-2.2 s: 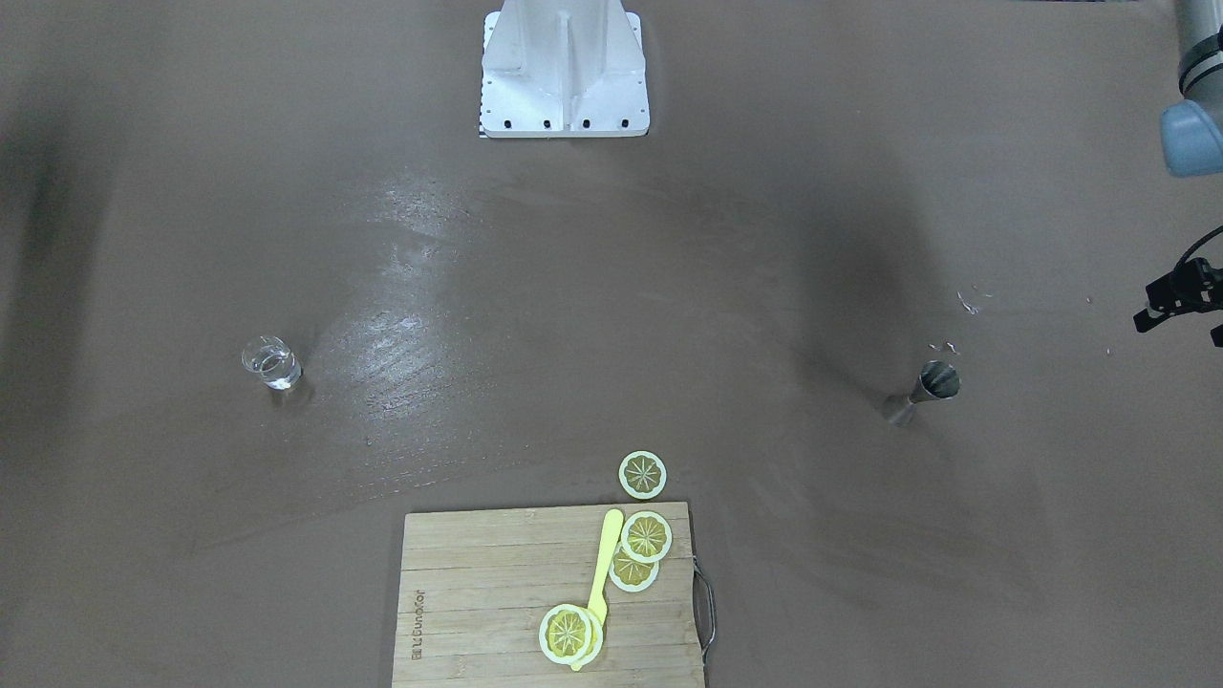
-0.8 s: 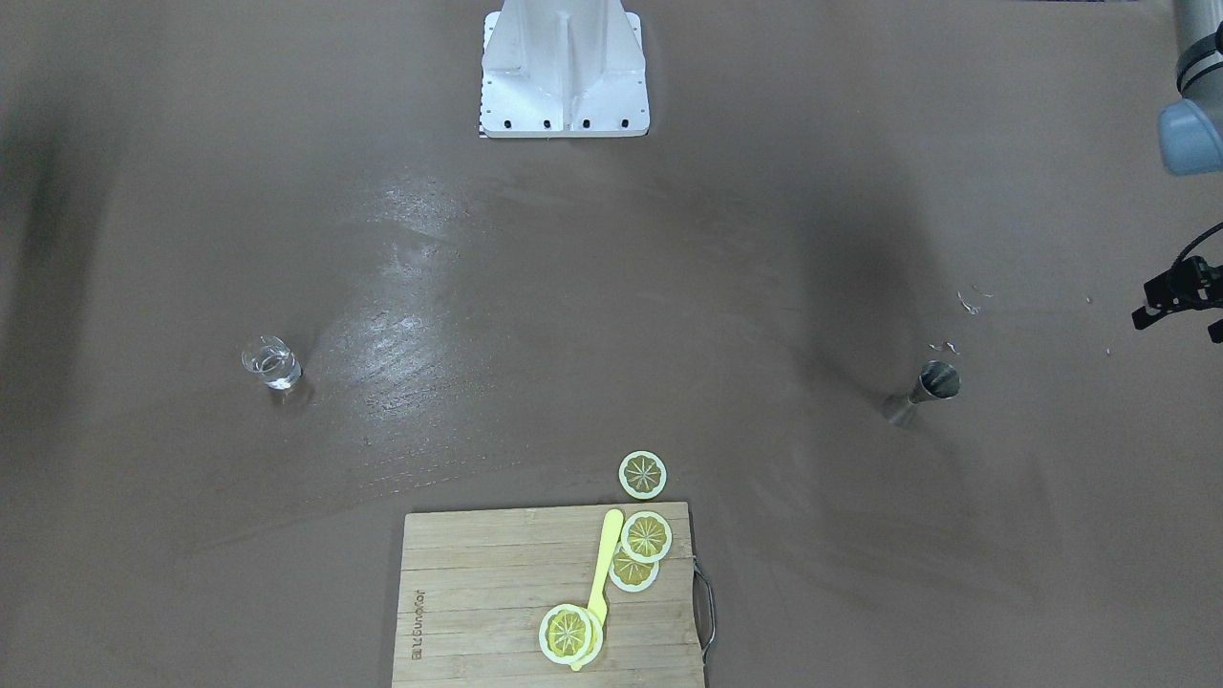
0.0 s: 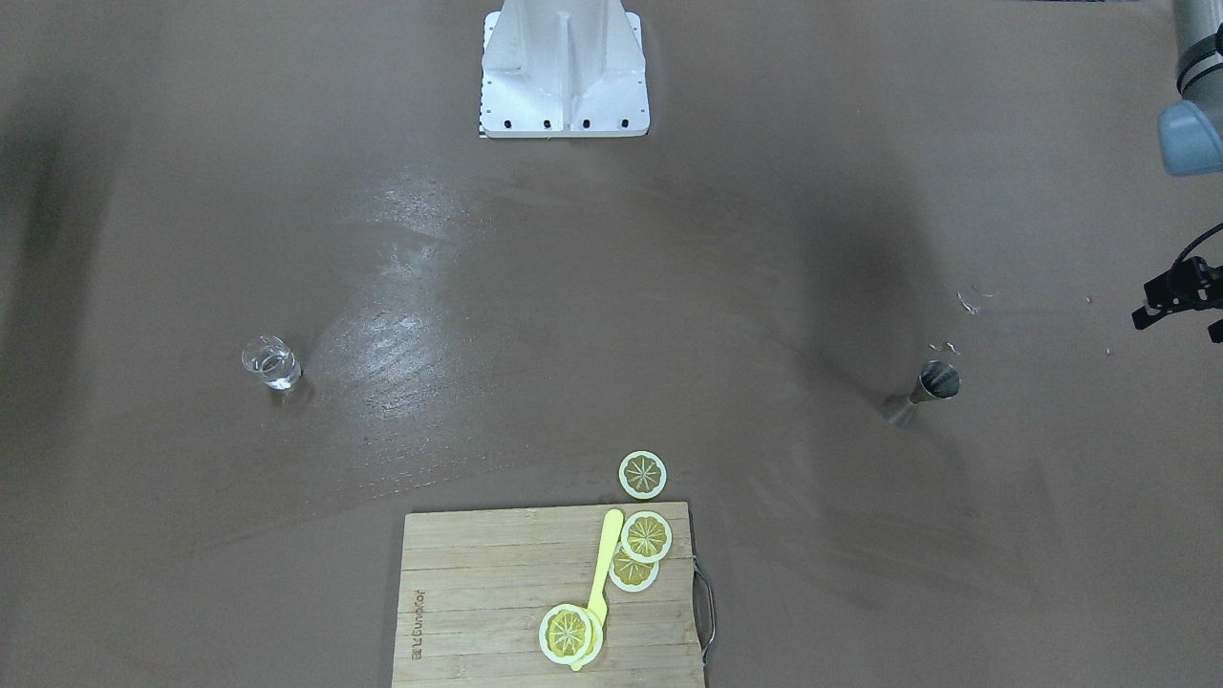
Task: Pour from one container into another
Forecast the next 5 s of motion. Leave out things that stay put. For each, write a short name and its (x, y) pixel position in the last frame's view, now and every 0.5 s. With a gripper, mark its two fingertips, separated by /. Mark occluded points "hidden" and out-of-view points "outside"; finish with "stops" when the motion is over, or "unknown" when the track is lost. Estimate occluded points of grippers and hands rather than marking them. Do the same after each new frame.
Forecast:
robot's left gripper: (1208, 337)/(1138, 324) (1200, 338)/(1130, 324) (1194, 339)/(1122, 323) (1186, 343)/(1112, 326) (1155, 353)/(1074, 324) (1159, 337)/(1074, 304) (1172, 334)/(1078, 305) (1201, 318)/(1099, 294) (1203, 309)/(1100, 288) (1156, 299)/(1062, 286) (1039, 271)/(965, 262)
robot's right gripper: outside outside outside outside outside outside (0, 323)/outside (70, 327)/(1, 385) (112, 297)/(57, 363) (142, 284)/(99, 352) (147, 296)/(111, 362)

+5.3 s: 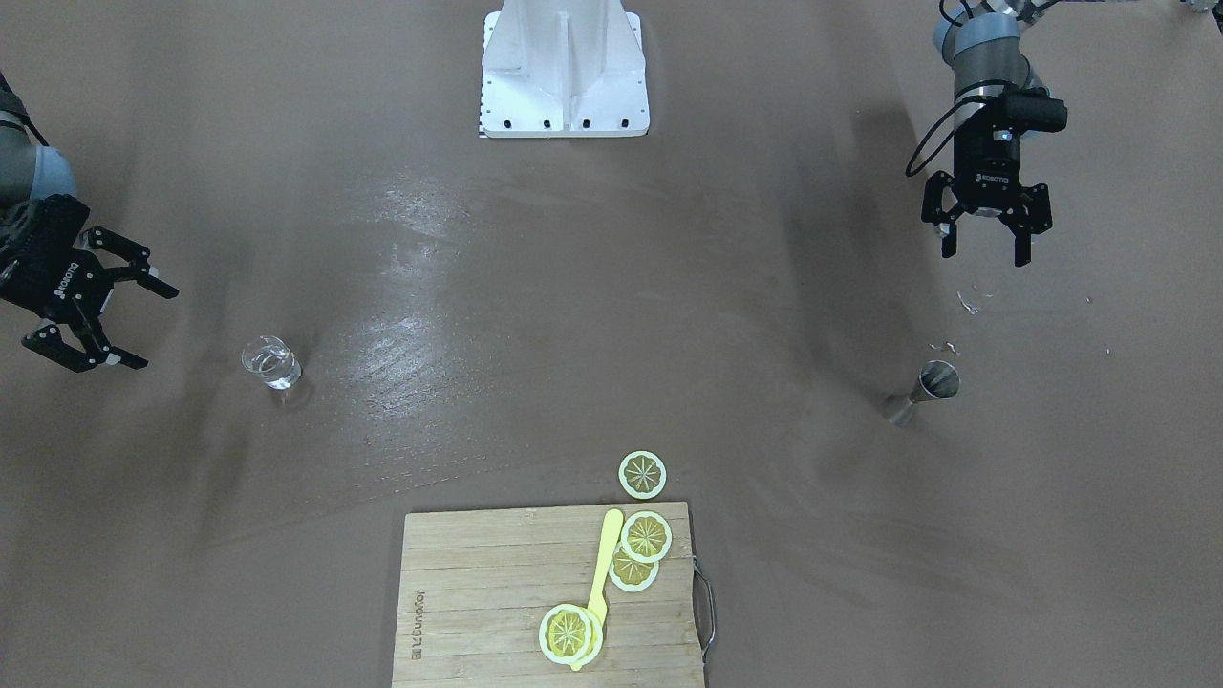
steel double-cone jigger: (923, 392) (923, 392) (923, 392) (923, 392) (923, 392) (923, 392) (923, 392) (921, 391) (896, 383) (871, 374) (811, 369)
robot's left gripper: (1021, 266)/(952, 258) (1018, 279)/(950, 282) (998, 288)/(931, 294) (981, 309)/(916, 324) (968, 342)/(905, 360) (965, 379)/(903, 400) (958, 392)/(902, 412) (949, 399)/(903, 416) (928, 410)/(914, 415) (898, 402)/(881, 407) (821, 396)/(803, 398)
robot's right gripper: (173, 299)/(144, 363) (213, 323)/(191, 387) (242, 320)/(226, 382) (257, 320)/(244, 381) (269, 342)/(256, 405) (277, 347)/(265, 407) (279, 348)/(268, 403) (283, 344)/(274, 397) (285, 346)/(277, 390) (288, 351)/(282, 385) (276, 360)/(270, 393)

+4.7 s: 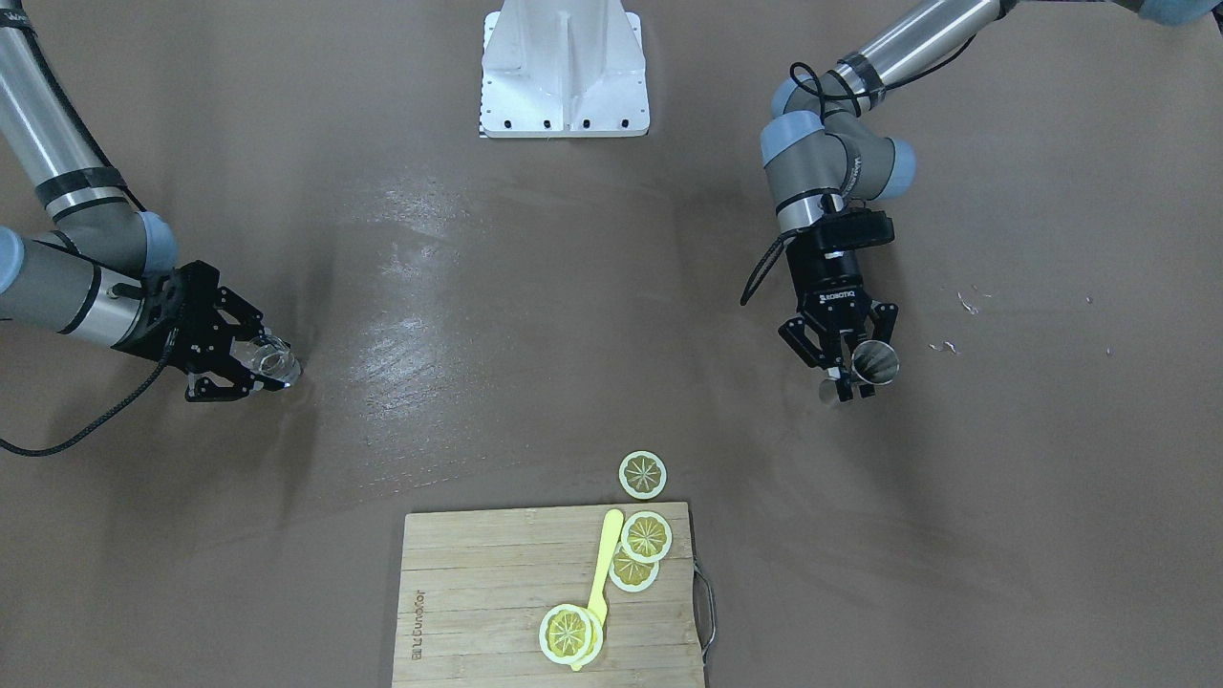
small clear glass cup: (271, 363) (245, 373) (235, 364) (247, 341) (263, 317) (258, 298) (285, 290) (312, 283) (320, 261) (323, 236) (327, 212)
steel double-cone jigger: (860, 371) (775, 367) (722, 355) (680, 326) (640, 293) (590, 246) (550, 236) (511, 226) (498, 224) (493, 224) (487, 224)
robot's left gripper: (872, 399)/(855, 402) (785, 396)/(766, 397) (727, 387)/(708, 386) (673, 360)/(654, 358) (645, 326)/(626, 322) (596, 281)/(579, 276) (553, 264)/(537, 258) (506, 258)/(490, 251) (495, 258)/(479, 251) stops
robot's right gripper: (287, 352)/(281, 385) (266, 364)/(258, 398) (252, 359)/(241, 396) (274, 330)/(260, 369) (289, 304)/(275, 342) (285, 292)/(269, 330) (303, 292)/(287, 329) (343, 272)/(329, 306) (346, 228)/(334, 264) (332, 215)/(318, 253) (346, 209)/(333, 248)

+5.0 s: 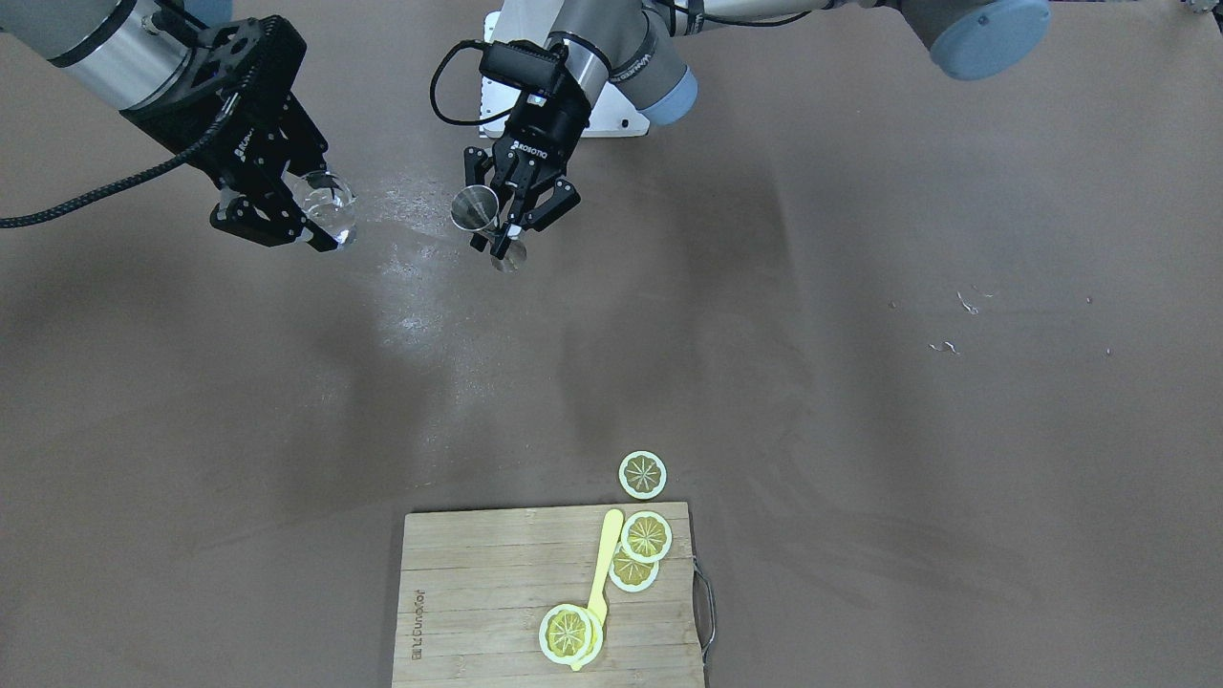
small clear glass cup: (327, 212) (344, 202) (360, 192) (379, 189) (400, 192) (421, 195) (433, 199) stops
robot's right gripper: (345, 210)/(332, 249) (366, 196)/(357, 235) (375, 193)/(370, 232) (404, 184)/(400, 222) (421, 183)/(419, 221) (429, 198)/(426, 237) (427, 201)/(423, 240) stops

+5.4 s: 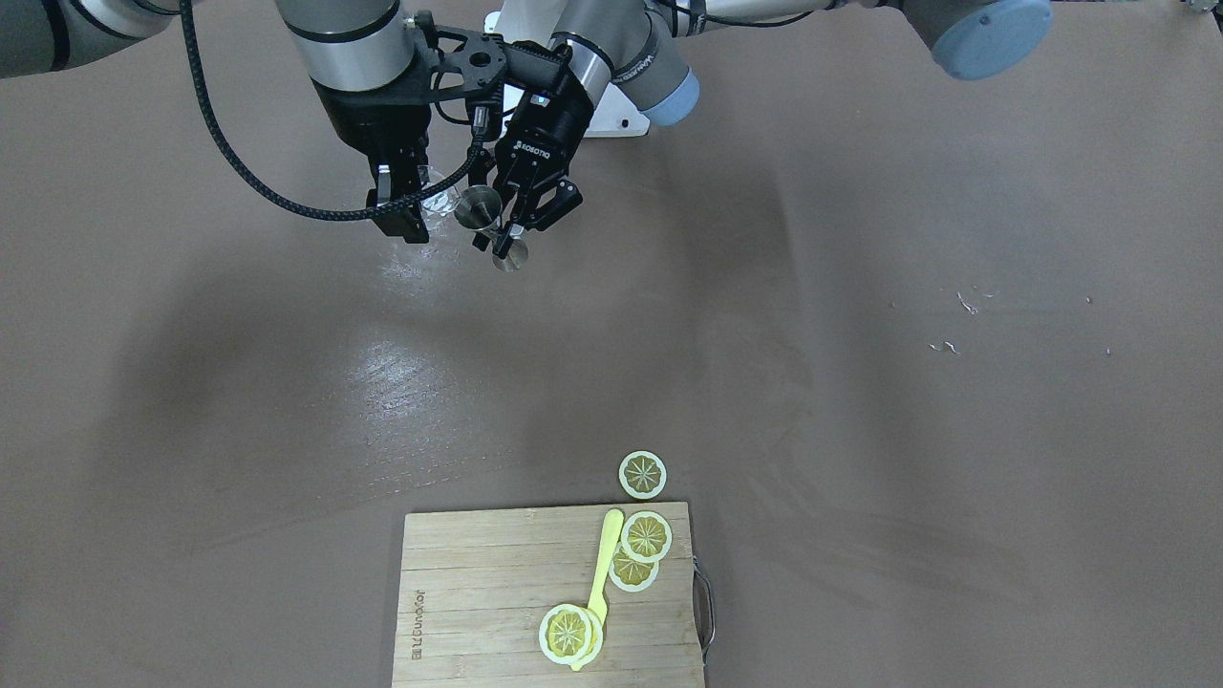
small clear glass cup: (432, 199) (434, 203) (437, 206) (439, 210) (440, 213) (440, 216) (439, 215) (437, 209) (435, 202) (424, 197) (399, 192)
robot's right gripper: (423, 203)/(419, 242) (427, 208)/(425, 247) (431, 212)/(430, 251) (426, 211)/(427, 250) (433, 215)/(436, 255) (440, 220)/(445, 261) (432, 217)/(439, 257) (427, 197)/(435, 237) (432, 188)/(441, 227) (432, 187)/(442, 225) (416, 186)/(427, 225)

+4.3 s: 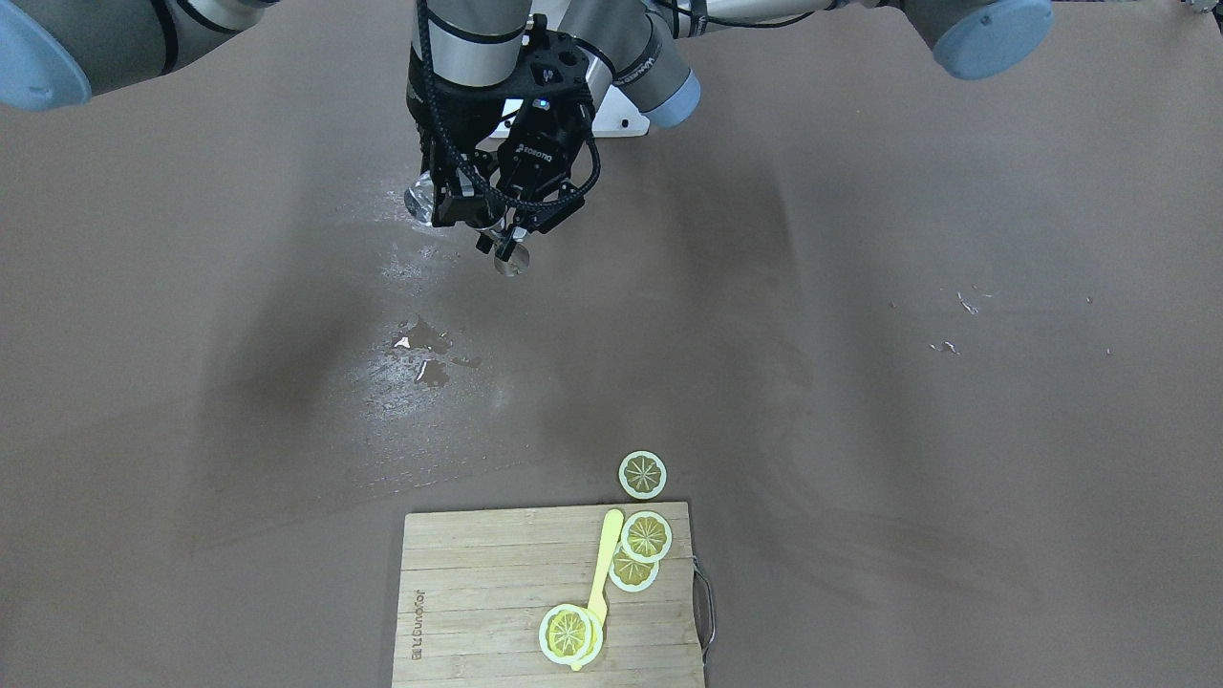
small clear glass cup: (434, 199) (409, 194) (385, 190) (351, 187) (309, 186) (271, 189) (244, 208) (217, 248) (191, 288) (168, 325) (162, 343)
steel double-cone jigger: (491, 227) (491, 227) (491, 226) (492, 228) (492, 233) (508, 240) (564, 250) (631, 256) (698, 262) (766, 269) (840, 276)
robot's left gripper: (499, 260)/(484, 254) (498, 259)/(482, 252) (498, 259)/(483, 253) (497, 259)/(482, 252) (494, 260)/(478, 253) (507, 275)/(491, 267) (566, 287)/(550, 279) (630, 297)/(614, 289) (712, 307)/(695, 298) (765, 302)/(748, 294) (837, 288)/(821, 280)
robot's right gripper: (433, 187)/(443, 225) (426, 188)/(437, 227) (397, 178)/(406, 218) (356, 167)/(361, 207) (316, 163)/(319, 203) (281, 188)/(282, 227) (252, 203)/(252, 240) (220, 235)/(220, 273) (198, 291)/(198, 328) (184, 318)/(185, 353) (174, 334)/(177, 367)

